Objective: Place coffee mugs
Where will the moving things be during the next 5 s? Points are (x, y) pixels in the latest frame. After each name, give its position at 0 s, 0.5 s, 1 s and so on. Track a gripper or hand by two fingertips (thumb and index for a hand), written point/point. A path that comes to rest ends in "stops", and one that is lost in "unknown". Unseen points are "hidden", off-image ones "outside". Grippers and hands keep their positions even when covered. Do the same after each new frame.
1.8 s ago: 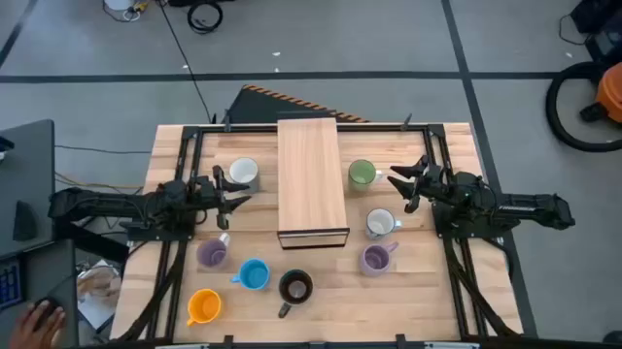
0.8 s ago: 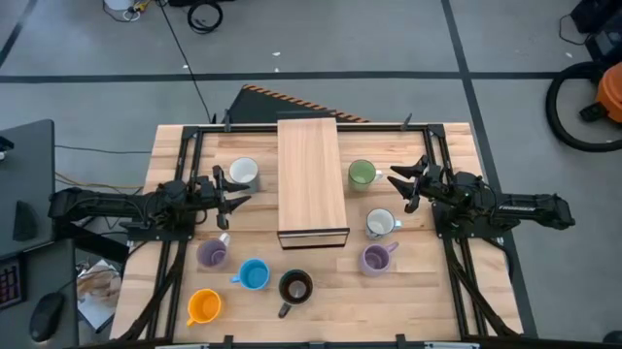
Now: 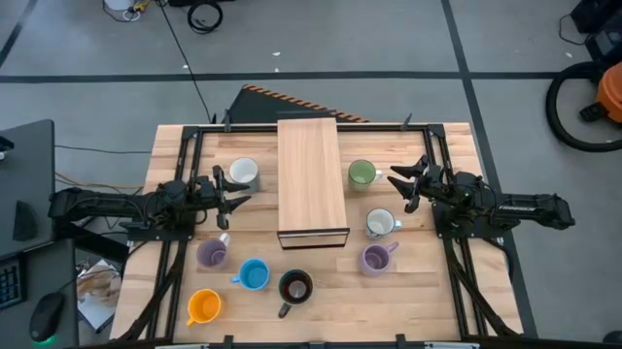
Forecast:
gray mug with white interior: (243, 176) (243, 176) (243, 176) (243, 176) (243, 176) (243, 176) (243, 176) (242, 173) (243, 156) (264, 126) (281, 123)
robot's left gripper: (250, 188)/(251, 196) (248, 184)/(248, 192) (252, 178)/(253, 185) (256, 171)/(259, 177) (247, 164)/(252, 170) (250, 172)/(255, 182) (249, 175)/(254, 184) (249, 181)/(251, 184) (251, 162)/(252, 163) (273, 139)/(273, 141) (285, 139)/(284, 141)
robot's right gripper: (387, 176)/(390, 167) (390, 172)/(393, 164) (404, 162)/(405, 154) (393, 161)/(396, 153) (382, 173)/(384, 164) stops

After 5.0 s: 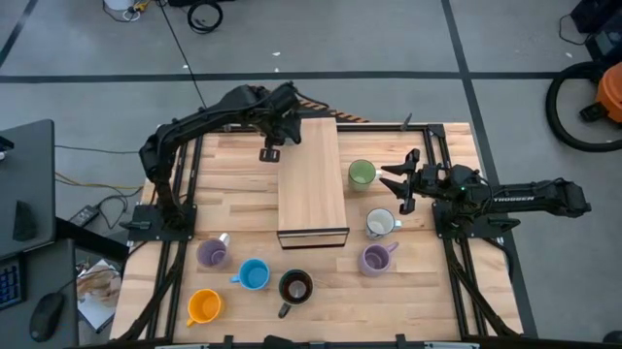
robot's left gripper: (285, 139)/(284, 141) (287, 134)/(286, 139) (290, 127)/(288, 136) (296, 125)/(293, 133) (295, 121)/(292, 129) (294, 119)/(291, 127) (293, 116)/(290, 127) (299, 129)/(297, 142) (269, 195)/(268, 208) (250, 230)/(251, 240) (254, 270)/(255, 281)

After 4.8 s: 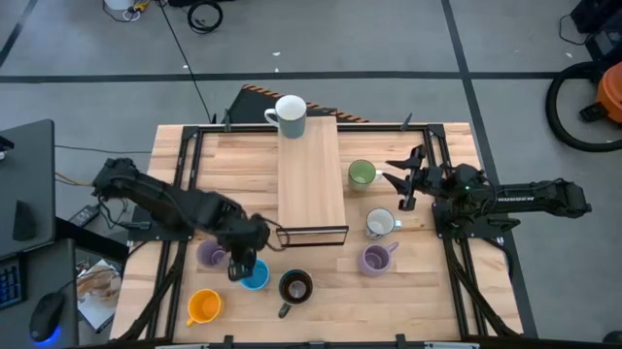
blue mug: (253, 274) (253, 274) (253, 274) (253, 274) (252, 274) hidden hidden hidden (271, 161) (282, 151) (285, 147)
robot's left gripper: (249, 255)/(249, 265) (255, 283)/(256, 293) (258, 285)/(260, 296) (256, 285)/(258, 295) (254, 292)/(254, 294) (252, 279)/(252, 281) (246, 252)/(246, 253) (242, 217)/(242, 219) (262, 175)/(262, 177) (281, 158)/(281, 159) (284, 157)/(283, 159)
robot's right gripper: (383, 172)/(386, 161) (389, 163)/(393, 153) (392, 160)/(397, 150) (392, 160)/(397, 150) (392, 160)/(397, 150) (391, 160)/(396, 150) (391, 161)/(395, 151) (385, 166)/(388, 156) (376, 180)/(377, 171) (375, 193)/(375, 183) (375, 194)/(375, 184)

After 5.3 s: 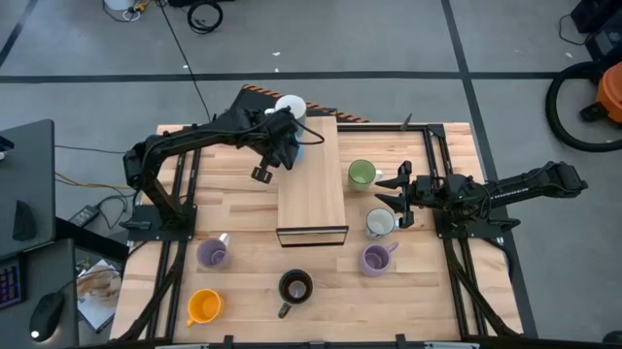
robot's left gripper: (285, 158)/(284, 160) (286, 158)/(285, 160) (287, 153)/(285, 160) (288, 149)/(286, 157) (292, 148)/(290, 156) (299, 149)/(297, 156) (299, 147)/(297, 155) (301, 139)/(299, 153) (283, 166)/(283, 176) (276, 175)/(277, 185) (273, 175)/(274, 185)
robot's right gripper: (375, 194)/(375, 184) (375, 193)/(375, 184) (375, 193)/(375, 184) (375, 193)/(375, 183) (375, 193)/(375, 183) (375, 193)/(375, 183) (375, 193)/(375, 183) (375, 192)/(375, 182) (373, 195)/(373, 185) (357, 190)/(359, 181) (357, 185)/(360, 174)

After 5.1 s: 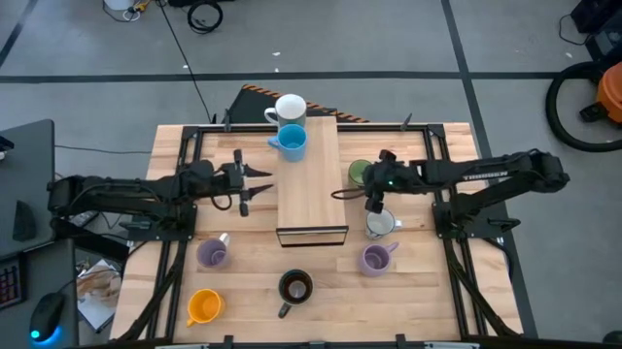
green mug with white handle: (363, 175) (364, 176) (365, 176) (366, 175) (363, 158) (339, 125) (330, 122) (328, 121) stops
hand on the right: outside outside outside outside outside outside outside (366, 341)/(399, 347) (362, 339)/(405, 332) (354, 340)/(397, 323) (356, 337)/(398, 324)
robot's right gripper: (359, 187)/(362, 176) (365, 188)/(366, 178) (366, 189)/(366, 184) (363, 182)/(363, 181) (360, 158)/(360, 158) (337, 137)/(337, 136) (329, 138)/(329, 137) (326, 136)/(325, 129) (325, 136)/(323, 128) (320, 135)/(316, 128) (320, 131)/(317, 122)

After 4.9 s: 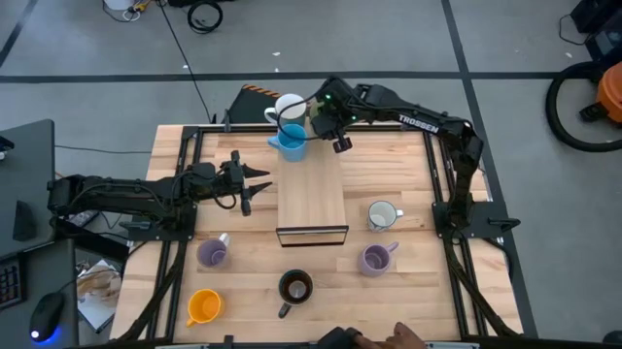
hand on the right: (356, 337)/(398, 324) outside outside outside (406, 339)/(428, 345) (403, 334)/(427, 339) (400, 328)/(425, 331) (397, 322)/(424, 324) (397, 320)/(425, 321) (402, 321)/(428, 327) (410, 339)/(428, 346)
robot's right gripper: (319, 132)/(316, 124) (325, 128)/(323, 114) (340, 130)/(341, 117) (339, 130)/(343, 117) (342, 122)/(347, 110) (338, 124)/(340, 113) (339, 120)/(340, 111) (338, 118)/(339, 110) (338, 116)/(339, 108) (339, 113)/(341, 104) (345, 131)/(347, 120)

